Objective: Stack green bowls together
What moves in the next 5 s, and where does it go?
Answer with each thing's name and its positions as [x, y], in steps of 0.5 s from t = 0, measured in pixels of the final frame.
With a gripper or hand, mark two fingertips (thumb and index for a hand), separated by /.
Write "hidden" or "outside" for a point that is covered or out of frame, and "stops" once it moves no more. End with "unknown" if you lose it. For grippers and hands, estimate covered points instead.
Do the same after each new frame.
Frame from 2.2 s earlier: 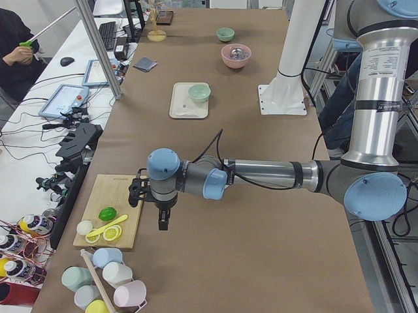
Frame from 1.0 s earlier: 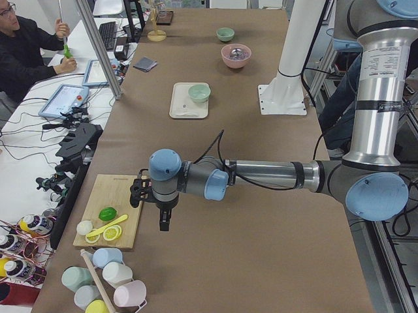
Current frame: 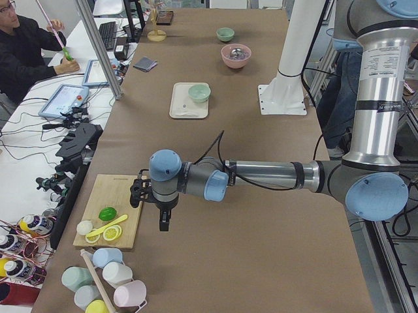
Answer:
green bowl: hidden hidden [219, 179] hidden hidden hidden hidden hidden hidden [195, 121] [186, 107]
left gripper: [164, 231]/[164, 228] [163, 226]/[163, 222] [162, 221]/[162, 217] [171, 214]/[172, 210] [191, 207]/[191, 202] [210, 199]/[210, 194] [215, 199]/[215, 193] [217, 197]/[217, 193] [203, 164]/[203, 161] [187, 129]/[188, 127] [179, 111]/[181, 109]
right gripper: outside outside outside outside outside outside outside outside outside [206, 14]/[206, 12] [217, 20]/[217, 18]
hand on the right: [52, 23]/[61, 25] [56, 32]/[63, 35] [61, 41]/[66, 45] [63, 46]/[68, 50] stops

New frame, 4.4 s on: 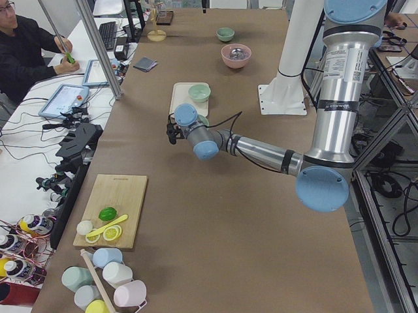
green bowl: [197, 124] [187, 110] [178, 97] [179, 96] [180, 95] [183, 94] [193, 89] [196, 90] [199, 90] [199, 91] hidden
green bowl: [225, 34] [225, 34] [225, 34] [225, 34] [225, 34] [223, 34] [218, 32] [215, 31] [212, 30] [211, 29] [204, 30]
left gripper: [188, 132]/[189, 130] [181, 114]/[182, 112] [174, 97]/[175, 96] [174, 96]/[176, 95] [175, 95]/[176, 93] [178, 93]/[179, 92] [187, 87]/[188, 86] [191, 88]/[192, 87] [194, 90]/[196, 89] [193, 92]/[198, 91] [190, 94]/[195, 92]
right gripper: [204, 13]/[204, 11] [215, 19]/[215, 17] [224, 24]/[224, 22] [225, 28]/[225, 25] [226, 31]/[226, 29] [223, 31]/[223, 29] [218, 29]/[218, 28] [215, 29]/[215, 27] [212, 28]/[212, 26] [211, 27]/[211, 26] [204, 27]/[204, 26]

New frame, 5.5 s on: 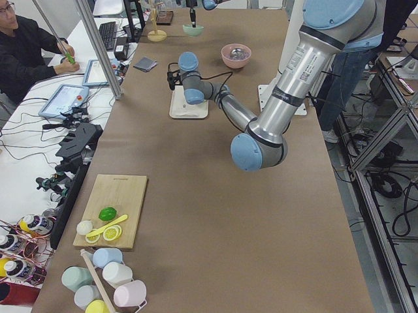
green bowl: [193, 30] [190, 44] [195, 57] [199, 71] [199, 76] [198, 80] [198, 84] [197, 87] stops
left gripper: [185, 95]/[190, 93] [179, 108]/[184, 106] [178, 116]/[182, 113] [177, 123]/[180, 120] [177, 126]/[180, 123] [177, 126]/[180, 124] [177, 127]/[180, 124] [172, 130]/[175, 127] [160, 137]/[163, 134] [148, 144]/[150, 142] [147, 165]/[148, 163]
right gripper: [194, 27]/[194, 26] [191, 41]/[191, 39] [195, 54]/[195, 52] [199, 67]/[199, 65] [199, 73]/[199, 71] [198, 76]/[198, 74] [197, 79]/[197, 76] [193, 74]/[193, 71] [185, 58]/[185, 56] [177, 42]/[177, 40] [183, 30]/[183, 28]
hand on the right: [65, 50]/[70, 53] [62, 46]/[66, 48] [42, 30]/[42, 27] [22, 14]/[19, 6] [21, 16]/[17, 8] stops

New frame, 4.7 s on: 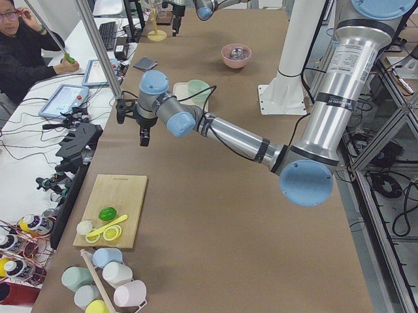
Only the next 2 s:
left gripper: [144, 146]/[146, 144] [148, 176]/[150, 174] [154, 199]/[154, 196] [159, 208]/[160, 205] [165, 216]/[166, 213]
right gripper: [174, 37]/[174, 34] [187, 27]/[187, 24] [196, 20]/[196, 18] outside outside
hand on the left: [71, 62]/[78, 63] [71, 62]/[78, 63] [63, 61]/[70, 62] [41, 57]/[48, 59] [18, 53]/[26, 55]
hand on the right: [20, 17]/[15, 10] [20, 17]/[15, 10] [21, 24]/[17, 19] [25, 44]/[22, 44] [28, 64]/[28, 68]

